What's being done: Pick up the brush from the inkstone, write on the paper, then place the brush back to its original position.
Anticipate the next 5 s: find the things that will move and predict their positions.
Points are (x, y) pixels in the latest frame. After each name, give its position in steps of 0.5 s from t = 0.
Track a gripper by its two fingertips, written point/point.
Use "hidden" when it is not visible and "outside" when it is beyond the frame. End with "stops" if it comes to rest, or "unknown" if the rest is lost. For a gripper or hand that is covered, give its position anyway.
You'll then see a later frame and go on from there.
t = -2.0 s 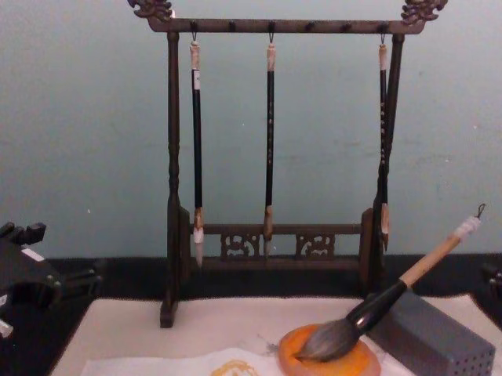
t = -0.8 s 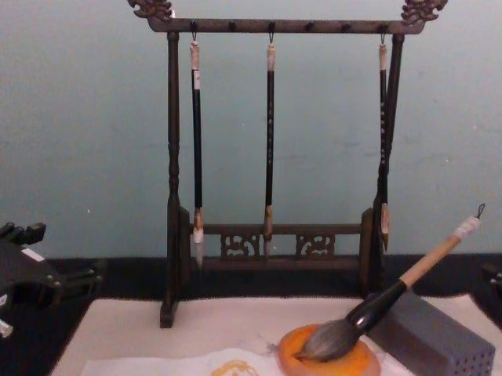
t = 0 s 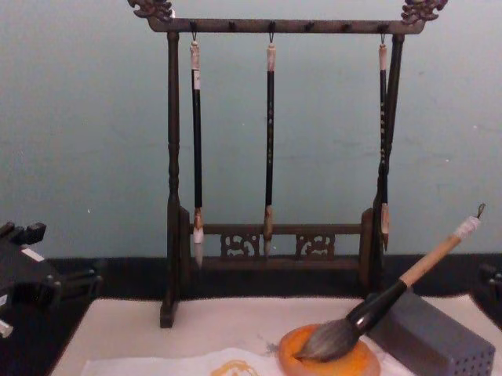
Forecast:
large calligraphy brush with wooden handle: (385, 298) (385, 298) (385, 298) (385, 298) (385, 298) (385, 298) (385, 298) (385, 296) (385, 291) (378, 258) (354, 227)
right gripper: (482, 277)/(500, 262) (469, 265)/(500, 258) (447, 239)/(493, 269) (427, 224)/(464, 273) (407, 224)/(446, 277) (403, 224)/(440, 274) (408, 231)/(436, 264) (412, 235)/(431, 254) (413, 232)/(427, 246) (403, 196)/(414, 206) (367, 156)/(378, 164)

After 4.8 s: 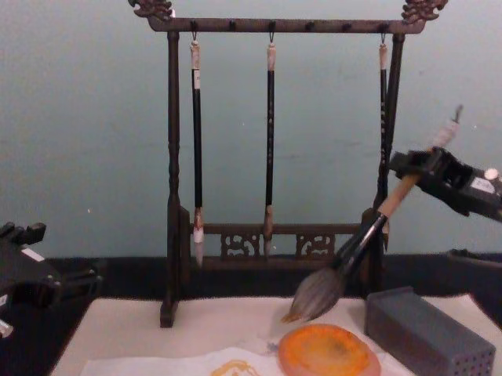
large calligraphy brush with wooden handle: (371, 228) (329, 225) (281, 232) (237, 253) (221, 268) (212, 280) (202, 291) (211, 292) (221, 287) (235, 286) (245, 277)
right gripper: (392, 161)/(402, 170) (329, 149)/(342, 154) (270, 153)/(284, 155) (219, 174)/(233, 172) (200, 189)/(215, 186) (190, 202)/(204, 198) (180, 215)/(194, 210) (187, 216)/(202, 211) (196, 212)/(212, 207) (211, 211)/(226, 206) (222, 203)/(237, 199)

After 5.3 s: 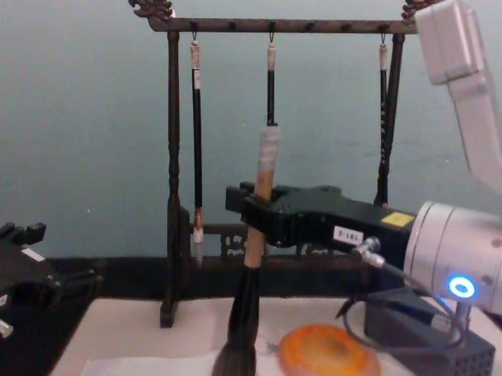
large calligraphy brush with wooden handle: (250, 272) (277, 224) (346, 209) (381, 228) (386, 248) (386, 261) (393, 271) (403, 275) (403, 278) (395, 282) (388, 288)
right gripper: (228, 198)/(243, 194) (264, 148)/(278, 148) (353, 135)/(365, 140) (398, 162)/(409, 170) (410, 187)/(422, 198) (413, 204)/(424, 215) (419, 214)/(430, 226) (428, 219)/(438, 230) (428, 222)/(438, 234) (421, 226)/(432, 238) (417, 231)/(428, 243)

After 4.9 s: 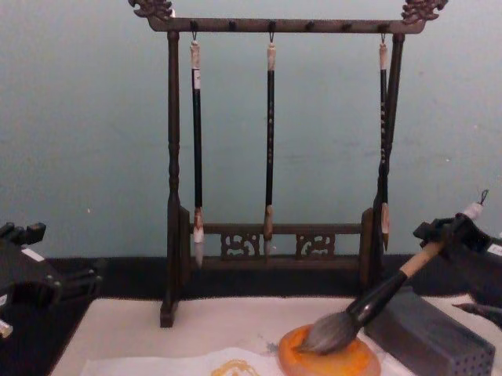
right gripper: (417, 230)/(428, 242) (417, 236)/(428, 248) (414, 232)/(431, 252) (412, 229)/(436, 258) (412, 224)/(444, 268) (418, 224)/(457, 275) (447, 238)/(490, 271) (422, 245)/(478, 251) (405, 263)/(466, 249) (400, 273)/(461, 253) (399, 274)/(461, 254)

